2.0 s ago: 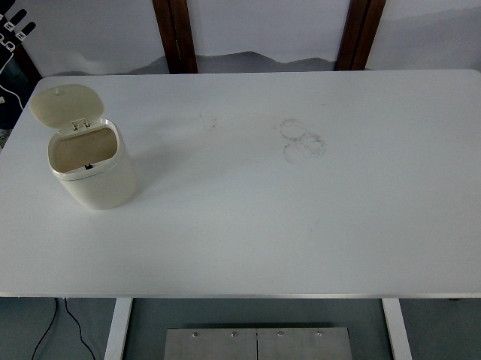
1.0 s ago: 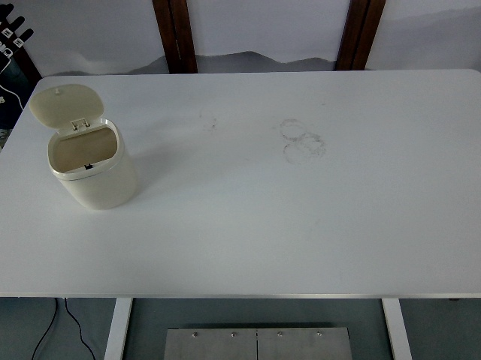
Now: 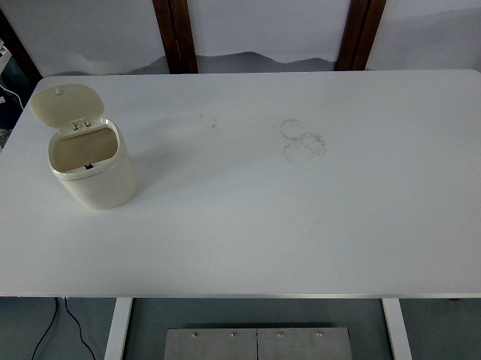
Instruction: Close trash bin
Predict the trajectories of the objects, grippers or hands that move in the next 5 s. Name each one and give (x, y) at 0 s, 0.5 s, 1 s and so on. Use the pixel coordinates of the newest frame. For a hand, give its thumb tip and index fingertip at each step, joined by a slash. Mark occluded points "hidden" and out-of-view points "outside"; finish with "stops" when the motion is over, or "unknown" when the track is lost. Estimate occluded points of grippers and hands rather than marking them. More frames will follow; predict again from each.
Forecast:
cream trash bin lid: (66, 106) (66, 106) (66, 106) (66, 106) (66, 107) (67, 109) (74, 126) (80, 140) (81, 142) (82, 145) (83, 146)
black and white robot hand: outside outside (42, 50)/(29, 34) (48, 45)/(36, 27) (69, 66)/(59, 48) (76, 74)/(66, 55) (92, 103)/(85, 82) (99, 119)/(94, 97) (100, 125)/(96, 102) (99, 132)/(95, 109) (99, 136)/(95, 113)

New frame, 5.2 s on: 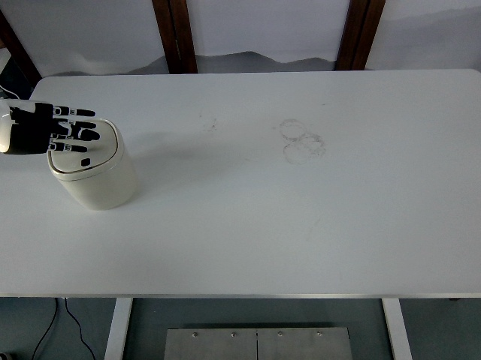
cream trash bin lid: (83, 146) (83, 147) (83, 146) (83, 147) (84, 148) (83, 149) (83, 149) (82, 148) (77, 137) (81, 145) (82, 149)
black and white robot hand: (99, 137)/(95, 114) (98, 137)/(93, 115) (95, 137)/(90, 114) (94, 138)/(88, 116) (92, 141)/(87, 120) (88, 143)/(83, 122) (83, 142)/(76, 121) (77, 137)/(71, 116) (95, 119)/(89, 95) (93, 129)/(87, 106) (91, 136)/(84, 111)

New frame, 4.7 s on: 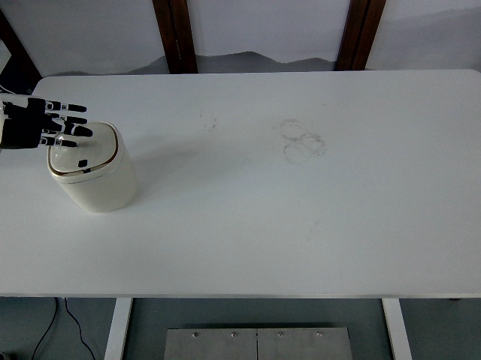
cream trash bin lid: (82, 148) (82, 149) (82, 150) (80, 146) (72, 129) (72, 133) (74, 139) (79, 146) (81, 151) stops
black and white robot hand: (92, 133)/(86, 110) (90, 137)/(83, 112) (89, 139)/(83, 114) (88, 132)/(81, 107) (88, 122)/(83, 90) (95, 133)/(95, 97) (100, 145)/(103, 107) (100, 155)/(103, 119) (100, 162)/(103, 126) stops

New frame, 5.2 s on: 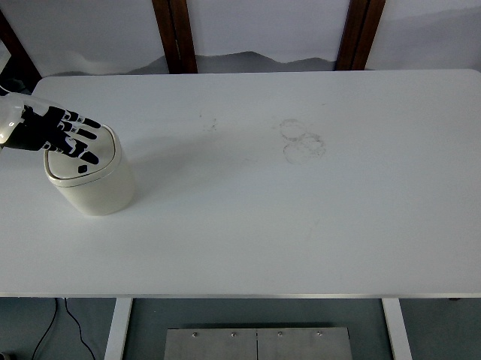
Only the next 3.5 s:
black and white robot hand: (98, 162)/(100, 126) (93, 113)/(94, 74) (91, 65)/(88, 24) outside outside outside outside outside

